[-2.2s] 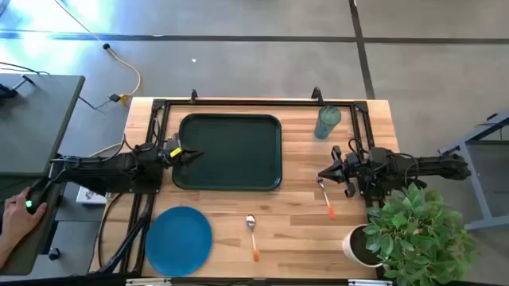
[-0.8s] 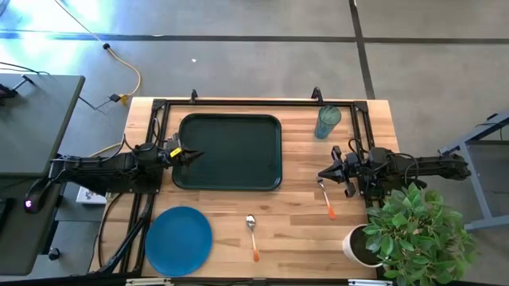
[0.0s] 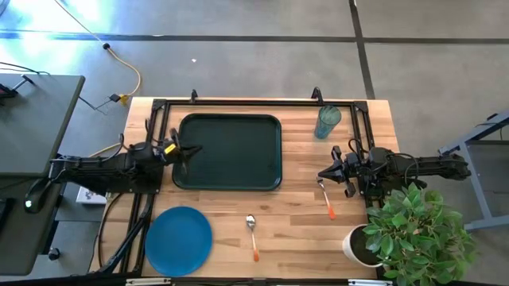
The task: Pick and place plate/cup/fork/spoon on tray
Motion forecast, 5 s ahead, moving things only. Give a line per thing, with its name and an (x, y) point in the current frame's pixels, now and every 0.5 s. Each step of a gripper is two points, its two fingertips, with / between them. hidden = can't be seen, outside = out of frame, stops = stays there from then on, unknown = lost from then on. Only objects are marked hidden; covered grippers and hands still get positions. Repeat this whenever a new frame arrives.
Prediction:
robot's left gripper: (203, 146)/(203, 146) (203, 145)/(203, 145) (202, 141)/(202, 142) (205, 150)/(206, 155) (206, 156)/(207, 161) (206, 182)/(205, 187) (206, 188)/(204, 194) (195, 207)/(193, 216) (182, 208)/(180, 217) (179, 200)/(179, 209) (178, 206)/(178, 208)
robot's right gripper: (319, 174)/(319, 174) (319, 174)/(319, 174) (322, 185)/(322, 185) (330, 197)/(330, 197) (322, 184)/(322, 184) (325, 135)/(325, 135) (303, 156)/(303, 156) (261, 163)/(262, 160) (251, 170)/(252, 166) (252, 173)/(253, 169) (253, 175)/(253, 172)

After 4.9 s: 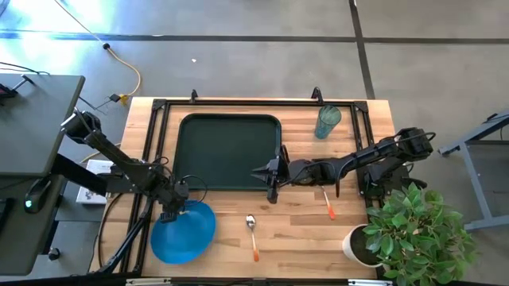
blue plate: (183, 232) (176, 243) (181, 245) (185, 245) (183, 246) (183, 248) (200, 235) (222, 201) (226, 178) (231, 155) (230, 156)
robot's left gripper: (177, 204)/(177, 207) (180, 209)/(180, 209) (181, 211)/(180, 215) (184, 205)/(183, 214) (185, 208)/(183, 217) (183, 217)/(183, 217) (197, 211)/(197, 212) (207, 152)/(207, 153) (207, 134)/(207, 134) (209, 130)/(212, 133) (216, 133)/(218, 137)

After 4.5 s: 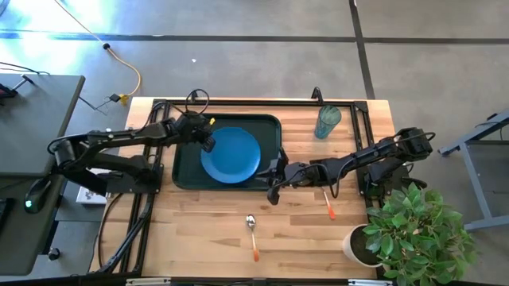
robot's left gripper: (209, 130)/(212, 133) (216, 133)/(218, 137) (220, 157)/(220, 160) (219, 167)/(219, 167) (225, 151)/(226, 154) (248, 143)/(249, 148) (277, 127)/(278, 132) (284, 115)/(286, 120) (285, 114)/(286, 120) (284, 113)/(287, 126) (283, 108)/(287, 121)
robot's right gripper: (256, 178)/(257, 175) (259, 171)/(261, 168) (274, 164)/(276, 161) (274, 180)/(278, 175) (276, 167)/(280, 162) (288, 168)/(294, 164) (312, 148)/(319, 146) (349, 114)/(357, 113) (342, 106)/(352, 105) (335, 113)/(344, 111) (335, 116)/(337, 116)

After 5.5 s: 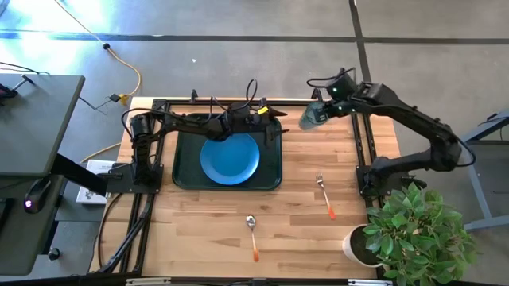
translucent teal cup: (314, 115) (305, 115) (296, 114) (292, 111) (282, 104) (239, 99) (203, 108) (196, 117) (199, 119) stops
robot's left gripper: (288, 115)/(290, 129) (292, 106)/(297, 128) (291, 104)/(296, 125) (289, 101)/(296, 121) (283, 94)/(291, 112) (228, 93)/(242, 105) (192, 109)/(209, 115) (188, 113)/(206, 119) (194, 116)/(211, 124) (197, 119)/(212, 131) (191, 119)/(207, 130)
robot's right gripper: (325, 110)/(326, 110) (312, 108)/(312, 108) (302, 108)/(302, 108) (300, 106)/(303, 104) (309, 89)/(313, 87) (308, 98)/(312, 95) (297, 109)/(301, 106) (297, 110)/(300, 107) (298, 114)/(301, 111) (254, 110)/(256, 106) (231, 118)/(234, 115)

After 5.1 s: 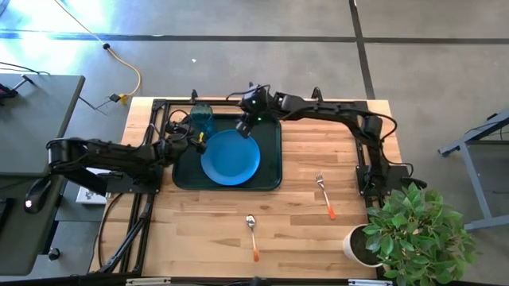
robot's left gripper: (189, 120)/(206, 131) (187, 124)/(203, 134) (186, 125)/(203, 135) (190, 129)/(203, 138) (201, 139)/(205, 144) (210, 160)/(211, 162) (222, 159)/(222, 159) (230, 156)/(231, 158) (231, 148)/(232, 150) (231, 147)/(231, 149) (233, 156)/(234, 158)
robot's right gripper: (238, 122)/(240, 118) (269, 117)/(272, 113) (289, 135)/(292, 133) (289, 154)/(292, 152) (289, 173)/(291, 171) (316, 184)/(321, 182) (320, 189)/(328, 184) (321, 193)/(329, 189) (318, 187)/(318, 187) (317, 187)/(319, 186) (320, 194)/(321, 193)

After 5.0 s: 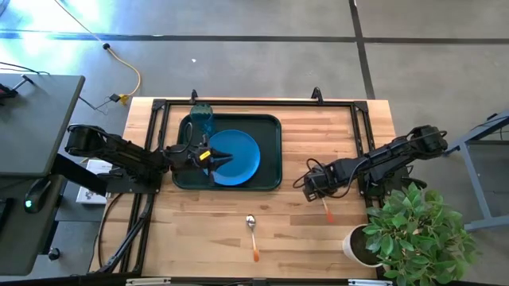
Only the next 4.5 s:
orange-handled fork: (323, 199) (305, 192) (284, 168) (272, 153) (274, 151) (272, 151) stops
robot's left gripper: (233, 156)/(234, 158) (232, 153)/(233, 156) (232, 154)/(233, 156) (232, 154)/(232, 156) (232, 158)/(233, 161) (233, 159)/(234, 161) (234, 158)/(234, 161) (234, 158)/(234, 161) (241, 158)/(241, 164) (241, 179)/(240, 185)
robot's right gripper: (320, 194)/(321, 193) (302, 185)/(302, 185) (276, 150)/(277, 150) (270, 147)/(270, 147) (271, 145)/(274, 144) (272, 148)/(274, 148) (265, 155)/(265, 155) (258, 161)/(258, 161) (271, 149)/(271, 149) (262, 175)/(262, 175)

